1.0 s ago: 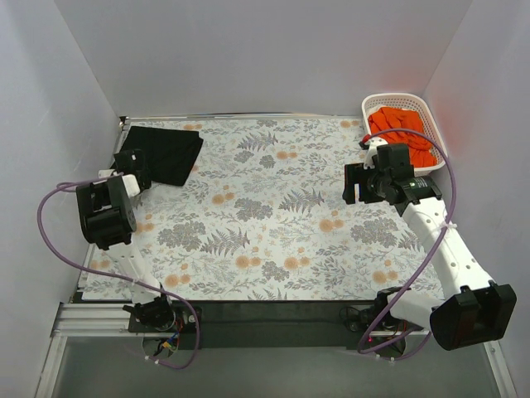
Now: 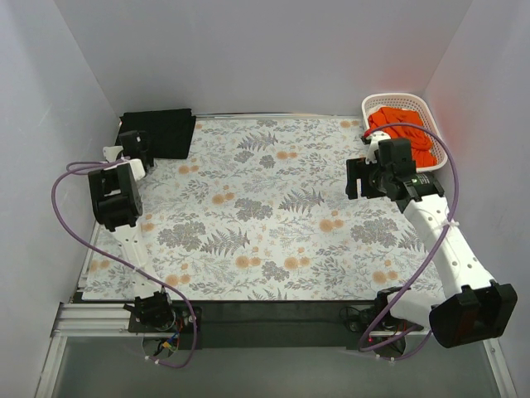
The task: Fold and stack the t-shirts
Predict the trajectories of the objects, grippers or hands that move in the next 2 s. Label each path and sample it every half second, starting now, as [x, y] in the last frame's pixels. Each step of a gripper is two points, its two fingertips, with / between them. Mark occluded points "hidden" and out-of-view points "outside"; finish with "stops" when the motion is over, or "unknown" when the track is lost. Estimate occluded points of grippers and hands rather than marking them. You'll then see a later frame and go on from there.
robot's left gripper: [150, 155]/[149, 143] [155, 172]/[153, 149] [127, 175]/[143, 148] [106, 195]/[138, 173] [87, 219]/[120, 197]
robot's right gripper: [348, 190]/[371, 187] [356, 189]/[382, 186] [376, 197]/[414, 198] [392, 204]/[433, 206] [397, 212]/[438, 216]

